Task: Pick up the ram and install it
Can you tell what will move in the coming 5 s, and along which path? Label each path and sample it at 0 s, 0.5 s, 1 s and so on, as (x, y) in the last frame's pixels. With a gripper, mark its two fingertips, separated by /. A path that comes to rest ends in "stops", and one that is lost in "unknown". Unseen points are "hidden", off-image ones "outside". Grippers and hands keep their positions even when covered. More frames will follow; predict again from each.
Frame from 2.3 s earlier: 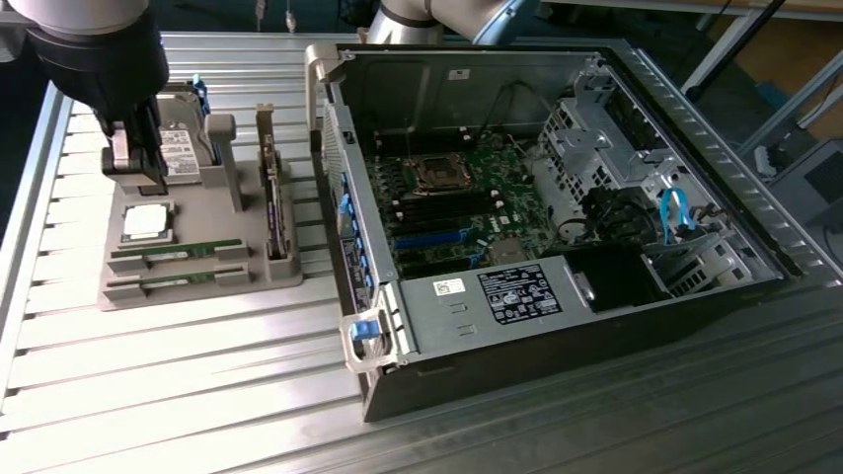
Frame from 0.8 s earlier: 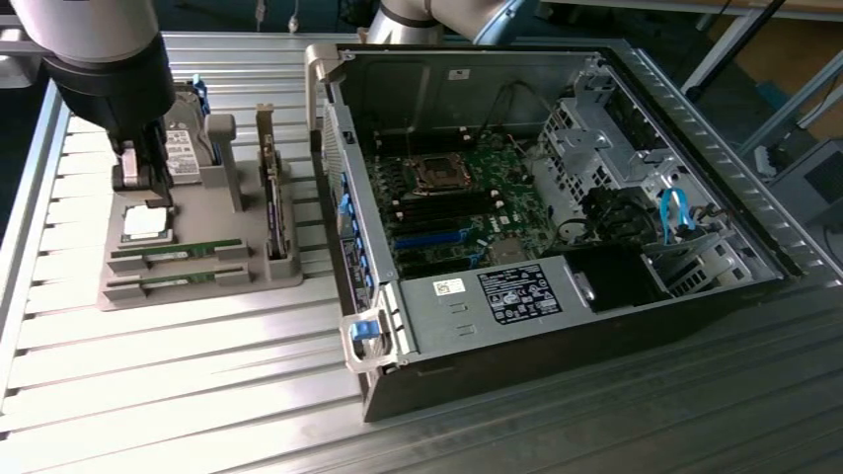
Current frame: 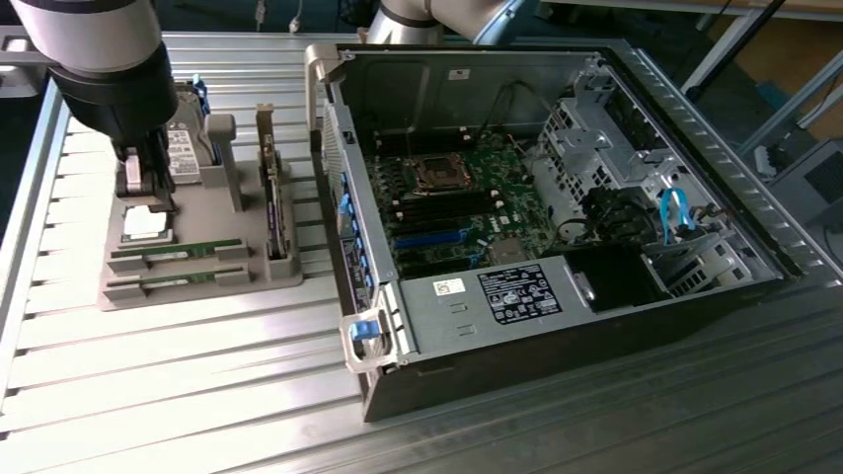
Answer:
black two-finger gripper: (162, 211)/(165, 192) (164, 214)/(166, 196) (166, 217)/(167, 199) (167, 220)/(168, 201) (168, 222)/(169, 203) (168, 223)/(170, 205) (169, 226)/(170, 208) (169, 229)/(170, 212) (168, 234)/(169, 217) (167, 238)/(169, 222) (167, 243)/(168, 227)

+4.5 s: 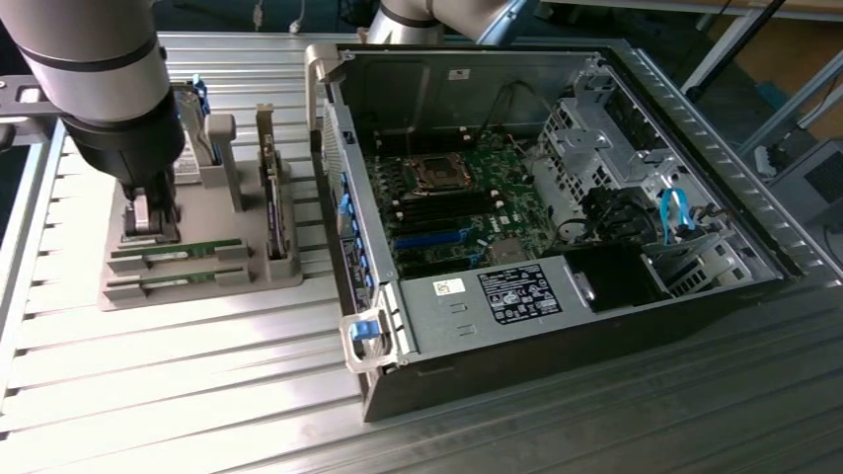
black two-finger gripper: (167, 238)/(169, 222) (167, 243)/(168, 227) (166, 247)/(168, 231) (166, 252)/(167, 236) (166, 255)/(167, 240) (166, 259)/(167, 244) (167, 261)/(168, 247) (167, 264)/(169, 249) (168, 266)/(169, 251) (169, 269)/(171, 254) (171, 273)/(172, 259)

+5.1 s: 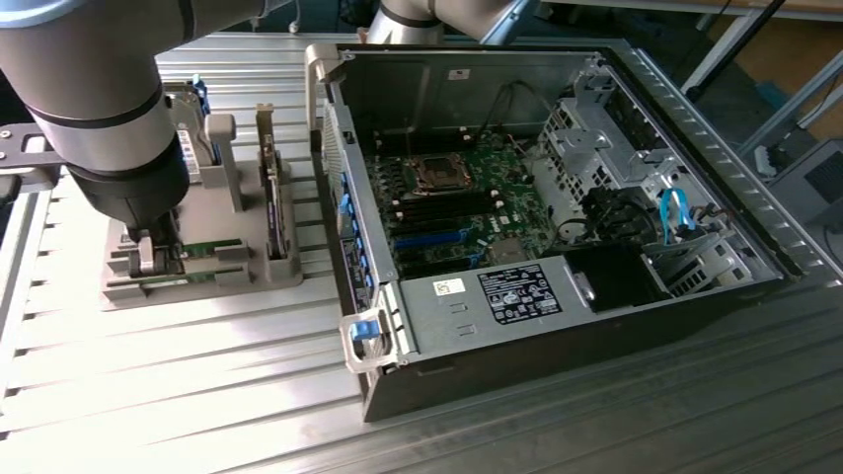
black two-finger gripper: (171, 274)/(173, 259) (173, 276)/(174, 262) (173, 277)/(175, 263) (174, 278)/(176, 264) (175, 279)/(177, 266) (178, 280)/(179, 267) (180, 280)/(181, 267) (186, 280)/(186, 267) (191, 279)/(191, 266) stops

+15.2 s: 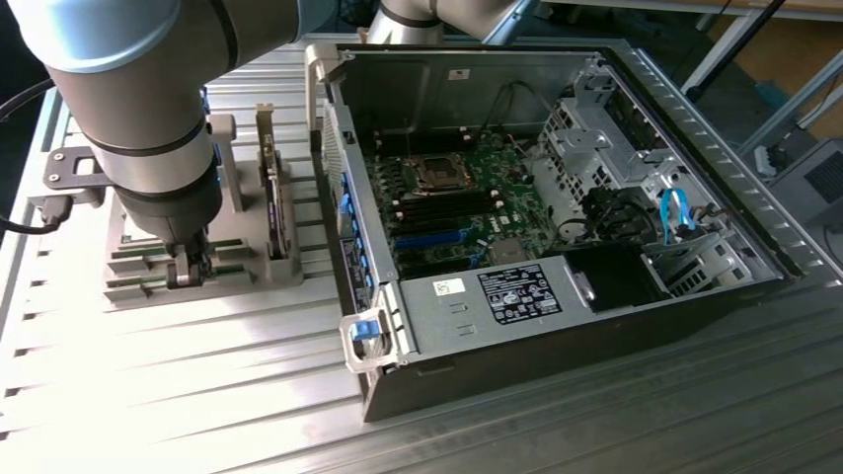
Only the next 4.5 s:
green RAM stick: (177, 278) (176, 277) (175, 275) (173, 272) (171, 268) (169, 264) (167, 261) (163, 255) (159, 247) (153, 238)
black two-finger gripper: (199, 276)/(199, 271) (198, 276)/(198, 270) (198, 274)/(198, 269) (196, 270)/(196, 265) (194, 266)/(194, 261) (193, 262)/(193, 257) (191, 258)/(191, 253) (188, 252)/(188, 247) (184, 244)/(184, 239) (179, 234)/(179, 229)

